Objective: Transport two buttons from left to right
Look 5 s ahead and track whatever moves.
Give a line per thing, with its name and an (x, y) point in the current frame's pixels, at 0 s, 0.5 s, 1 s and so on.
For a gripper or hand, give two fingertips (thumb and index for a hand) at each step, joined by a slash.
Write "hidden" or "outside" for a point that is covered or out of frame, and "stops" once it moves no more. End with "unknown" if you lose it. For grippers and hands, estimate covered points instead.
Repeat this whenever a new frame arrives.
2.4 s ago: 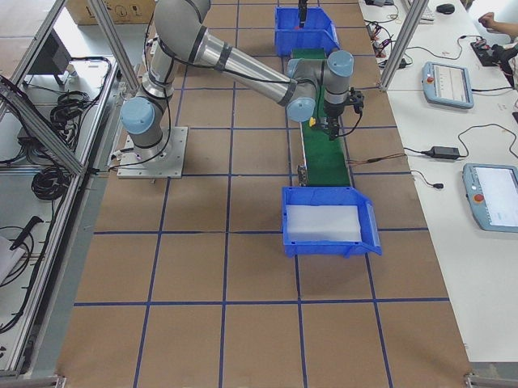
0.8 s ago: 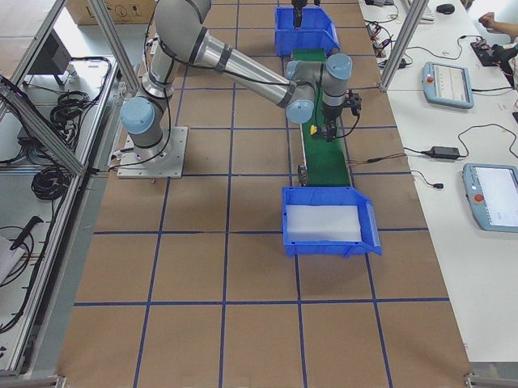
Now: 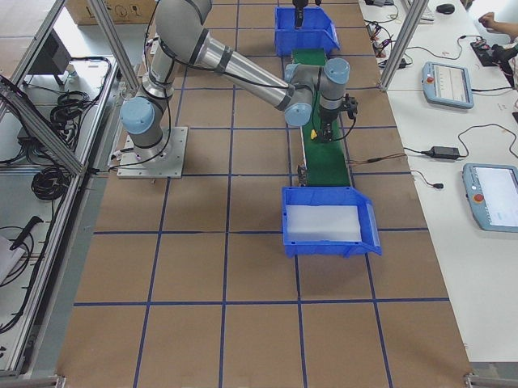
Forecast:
yellow push button: (321, 135) (327, 141) (332, 147) (328, 175) (321, 207) (317, 219) (314, 227) (311, 229) stops
red push button: hidden hidden hidden hidden (309, 23) (313, 36) (314, 46) (313, 51) (312, 52) stops
right gripper: (325, 142)/(325, 134) (331, 148)/(330, 141) (336, 153)/(335, 147) (332, 180)/(332, 174) (326, 212)/(325, 206) (322, 225)/(321, 218) (319, 233)/(318, 225) (316, 234)/(315, 227) (316, 237)/(315, 226) (316, 225)/(316, 213) (316, 203)/(316, 191)
left gripper: (299, 27)/(299, 23) outside outside outside (309, 24)/(309, 20) (313, 36)/(313, 32) (314, 46)/(314, 42) (313, 51)/(313, 47) (312, 52)/(312, 47) stops

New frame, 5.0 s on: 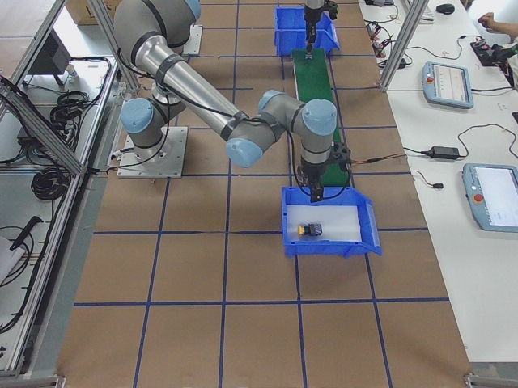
red push button: (309, 53) (309, 55) (309, 56) (309, 58) (310, 60) (310, 62) (311, 64) (311, 67) (311, 69) stops
right gripper: (316, 201)/(316, 190) (305, 160)/(305, 150) (294, 118)/(294, 110) (285, 85)/(285, 78) (280, 83)/(280, 77) (278, 82)/(278, 76) (278, 82)/(278, 75) (278, 83)/(278, 76) stops
human hand: (491, 15)/(486, 14) (491, 15)/(486, 14) (491, 15)/(486, 14) (490, 16)/(485, 15) (484, 19)/(477, 19) outside outside outside outside outside (482, 32)/(478, 30)

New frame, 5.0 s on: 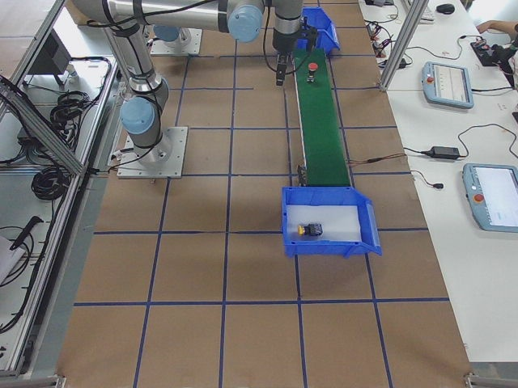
red push button: (312, 73) (312, 74) (313, 77) (313, 79) (313, 81) (313, 84) (314, 86) (314, 88) (315, 90) (315, 93) (315, 95)
right gripper: (279, 86)/(280, 79) (279, 85)/(280, 78) (280, 84)/(280, 78) (280, 84)/(281, 78) (281, 84)/(281, 78) (281, 85)/(282, 78) (281, 85)/(282, 79) (284, 88)/(284, 81) (289, 92)/(289, 85) (312, 112)/(312, 105) (331, 130)/(331, 122)

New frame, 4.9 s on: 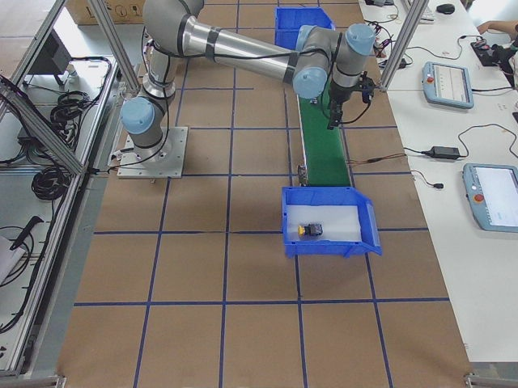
red push button: (315, 95) hidden hidden hidden (316, 104) (317, 107) (317, 109) (318, 112) (318, 114) (319, 117) (319, 119)
right gripper: (331, 129)/(331, 121) (330, 132)/(330, 124) (330, 132)/(330, 124) (332, 129)/(332, 121) (334, 126)/(334, 118) (333, 120)/(333, 113) (332, 118)/(331, 110) (331, 119)/(330, 112) (330, 120)/(329, 113) stops

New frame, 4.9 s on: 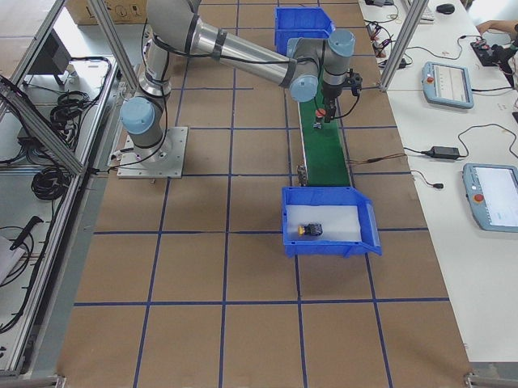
red push button: (319, 119) (319, 121) (320, 124) (323, 124) (327, 146) (332, 181) (336, 215) (335, 220) stops
right gripper: (328, 122)/(328, 115) (325, 124)/(325, 117) (322, 125)/(322, 118) (324, 125)/(324, 119) (328, 149)/(328, 143) (333, 185)/(332, 178) (337, 222)/(335, 214) (337, 227)/(336, 218) (336, 226)/(335, 218) (336, 224)/(335, 215) (335, 222)/(334, 212)

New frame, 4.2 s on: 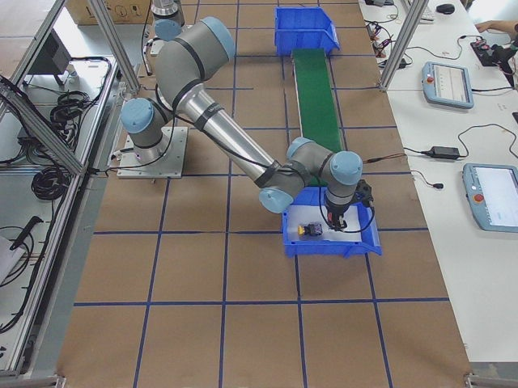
right gripper: (336, 226)/(335, 217) (335, 223)/(334, 214) (335, 221)/(333, 210) (332, 211)/(330, 199) (318, 169)/(317, 159) (305, 127)/(305, 118) (297, 98)/(297, 90) (296, 87)/(296, 81) (295, 77)/(295, 71) stops

